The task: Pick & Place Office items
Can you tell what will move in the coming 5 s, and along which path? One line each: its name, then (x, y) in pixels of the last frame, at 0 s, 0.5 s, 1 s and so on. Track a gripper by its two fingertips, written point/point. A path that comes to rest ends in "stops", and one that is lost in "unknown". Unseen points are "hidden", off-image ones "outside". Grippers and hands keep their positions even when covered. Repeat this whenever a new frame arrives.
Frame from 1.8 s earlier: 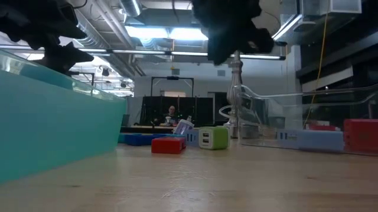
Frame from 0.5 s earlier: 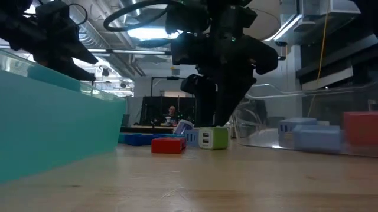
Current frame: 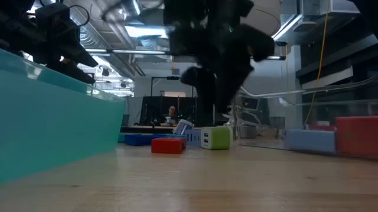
green and white USB charger: (216, 138) (216, 138) (218, 138) (229, 139) (234, 140) (234, 140) (234, 140) (225, 131) (201, 110) (178, 88) (234, 43)
robot's left gripper: (95, 82)/(98, 67) (96, 82)/(99, 69) (93, 90)/(95, 78) (92, 91)/(94, 79) (92, 91)/(94, 79) (82, 93)/(79, 78) (77, 94)/(69, 79) (74, 98)/(67, 83) (72, 101)/(66, 86) (79, 94)/(74, 79) (84, 92)/(81, 77)
robot's right gripper: (216, 120)/(202, 122) (211, 107)/(198, 111) (210, 122)/(200, 125) (221, 149)/(210, 151) (176, 78)/(192, 93) (179, 91)/(214, 100) (203, 133)/(248, 137) (208, 150)/(249, 153) (209, 149)/(229, 151) (168, 94)/(185, 101) (216, 45)/(231, 47)

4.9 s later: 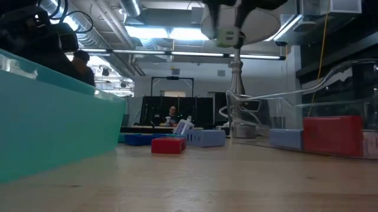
green and white USB charger: (228, 37) (259, 70) (261, 113) (257, 134) stops
pale green and white charger: hidden hidden hidden hidden hidden hidden hidden hidden (176, 131) (183, 128) (203, 117)
purple charger: (183, 128) (183, 128) (183, 128) (183, 128) (183, 128) (183, 128) (183, 129) (184, 129) (184, 129) (188, 132) (191, 134)
robot's left gripper: (83, 92)/(79, 77) (88, 90)/(86, 76) (91, 86)/(89, 71) (107, 50)/(103, 30) (118, 28)/(115, 12) (144, 73)/(137, 61) (164, 120)/(168, 111) (182, 123)/(190, 116) (177, 141)/(186, 137) (179, 143)/(184, 141) (211, 123)/(216, 116)
robot's right gripper: (214, 44)/(229, 47) (248, 84)/(262, 82) (256, 100)/(277, 95) (231, 83)/(259, 81) outside outside outside outside outside stops

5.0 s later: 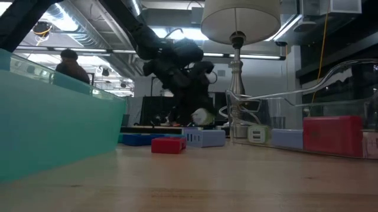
pale green and white charger: (203, 117) (217, 92) (231, 68) (237, 60) (268, 56) (293, 93) (317, 114) (343, 117) stops
robot's left gripper: (211, 123)/(216, 116) (227, 96)/(231, 87) (238, 71)/(240, 62) (246, 64)/(248, 53) (275, 60)/(276, 48) (303, 51)/(305, 37) (290, 62)/(292, 39) (197, 64)/(196, 56) (187, 106)/(190, 102) (186, 119)/(190, 116) (183, 135)/(187, 134)

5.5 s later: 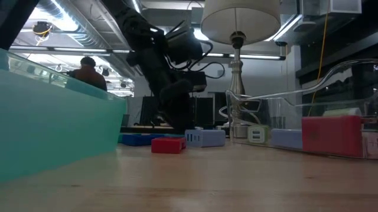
green and white USB charger: (259, 134) (259, 134) (259, 134) (259, 134) (254, 134) (243, 134) stops
purple charger: (194, 133) (202, 122) (224, 61) (256, 69) (271, 93) (268, 135) stops
robot's left gripper: (192, 143)/(195, 142) (206, 131)/(209, 127) (231, 64)/(233, 55) (269, 66)/(271, 56) (275, 72)/(281, 48) (276, 67)/(281, 43) (277, 66)/(282, 43) (279, 61)/(284, 39) (281, 57)/(285, 34) (283, 52)/(287, 30) (282, 47)/(286, 25)

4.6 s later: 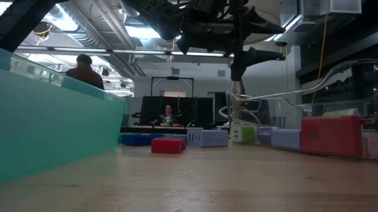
robot's left gripper: (283, 53)/(287, 30) (282, 49)/(286, 28) (252, 63)/(260, 62) (239, 58)/(247, 64) (240, 57)/(249, 63) (258, 71)/(266, 63) (228, 63)/(234, 54) (199, 101)/(209, 93) (200, 120)/(214, 114) (202, 136)/(218, 132) (198, 157)/(212, 158)

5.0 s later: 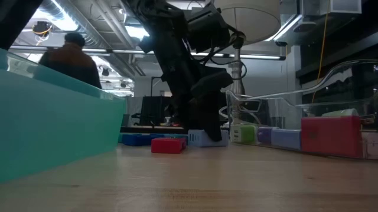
light blue multi-port charger: (208, 138) (222, 103) (236, 68) (269, 62) (292, 101) (299, 119) stops
robot's left gripper: (198, 157)/(212, 158) (208, 136)/(220, 128) (232, 56)/(240, 39) (268, 82)/(279, 63) (273, 81)/(290, 53) (229, 14)/outside (146, 4)/outside (125, 25)/outside (130, 23)/outside (131, 22)/outside (116, 43)/(118, 24)

